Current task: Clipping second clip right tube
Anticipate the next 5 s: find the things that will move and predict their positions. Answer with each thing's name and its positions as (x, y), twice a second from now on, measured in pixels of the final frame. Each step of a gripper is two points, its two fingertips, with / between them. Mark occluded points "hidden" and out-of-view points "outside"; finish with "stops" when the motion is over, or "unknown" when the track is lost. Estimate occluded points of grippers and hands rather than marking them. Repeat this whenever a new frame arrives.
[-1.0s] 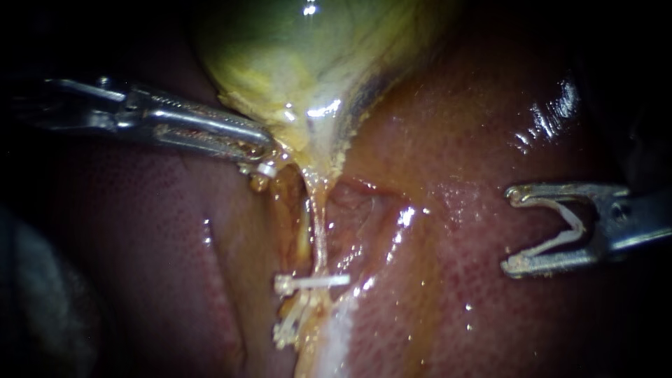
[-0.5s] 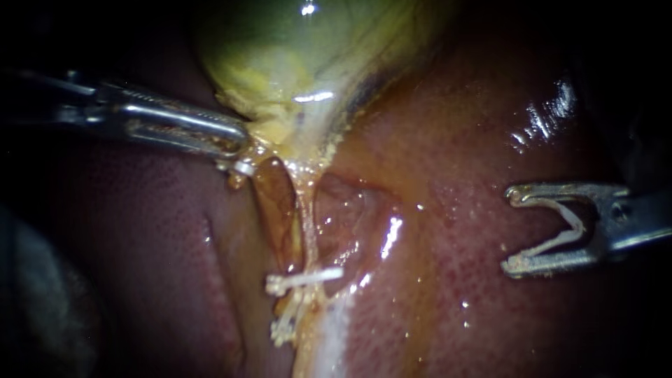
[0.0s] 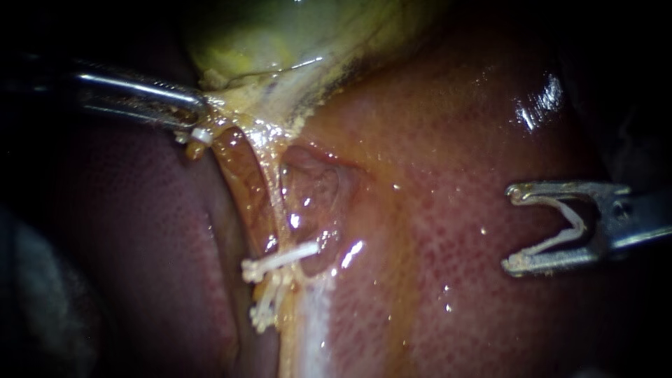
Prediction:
white surgical clip: (549, 227) (525, 219) (457, 220) (388, 221) (338, 229) (303, 240) (284, 250) (275, 261) (267, 270) (261, 270) (255, 270)
right gripper: (508, 193)/(504, 267) (482, 186)/(477, 260) (418, 190)/(407, 260) (354, 195)/(337, 259) (307, 207)/(286, 264) (274, 218)/(253, 272) (251, 232)/(236, 279) (237, 244)/(227, 290) (225, 253)/(220, 299) (217, 256)/(211, 295) (210, 259)/(204, 292)

